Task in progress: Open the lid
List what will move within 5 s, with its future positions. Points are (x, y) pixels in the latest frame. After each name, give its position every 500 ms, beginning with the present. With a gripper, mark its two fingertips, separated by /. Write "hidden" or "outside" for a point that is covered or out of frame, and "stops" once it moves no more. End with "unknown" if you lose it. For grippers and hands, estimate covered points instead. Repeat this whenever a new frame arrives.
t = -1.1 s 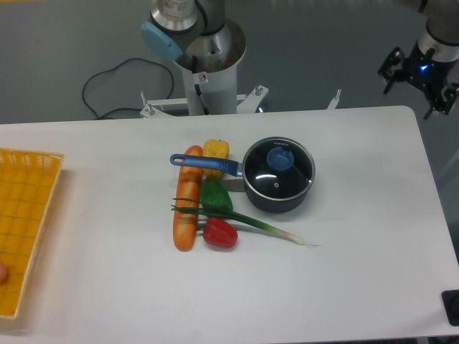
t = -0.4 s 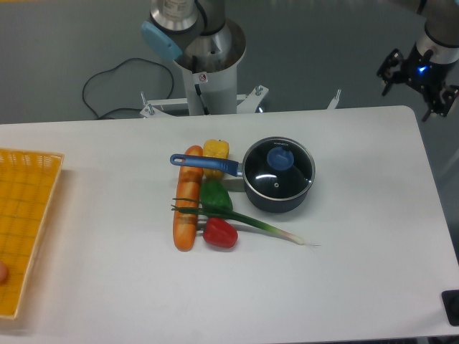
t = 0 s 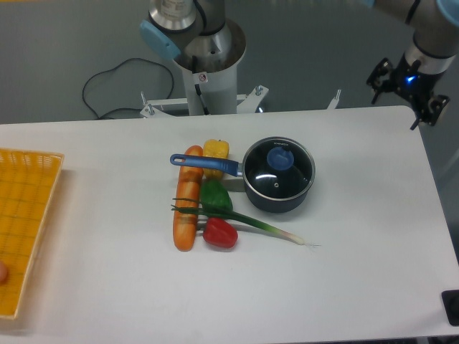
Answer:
gripper: (412, 125)/(376, 101) (401, 136)/(366, 112) (382, 146)/(349, 121) (372, 149)/(340, 124) (353, 159)/(323, 133) (335, 173)/(304, 149) (322, 156)/(290, 133) (316, 157)/(283, 138) (309, 155)/(277, 136) (304, 155)/(272, 136) (302, 159)/(270, 141)

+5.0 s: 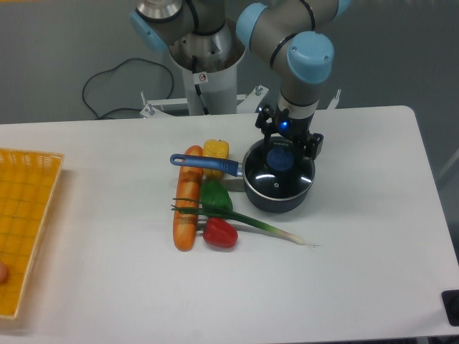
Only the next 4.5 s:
glass pot lid with blue knob: (279, 168) (279, 168) (279, 168) (279, 168) (279, 168) (279, 169) (281, 170) (286, 171) (294, 170) (303, 175)
gripper: (302, 159)/(270, 141) (298, 165)/(267, 146) (298, 169)/(267, 150) (298, 169)/(267, 150) (296, 169)/(267, 151) (295, 170)/(268, 153) (293, 169)/(271, 155) (296, 169)/(276, 156) (308, 165)/(286, 152) (315, 170)/(293, 157)

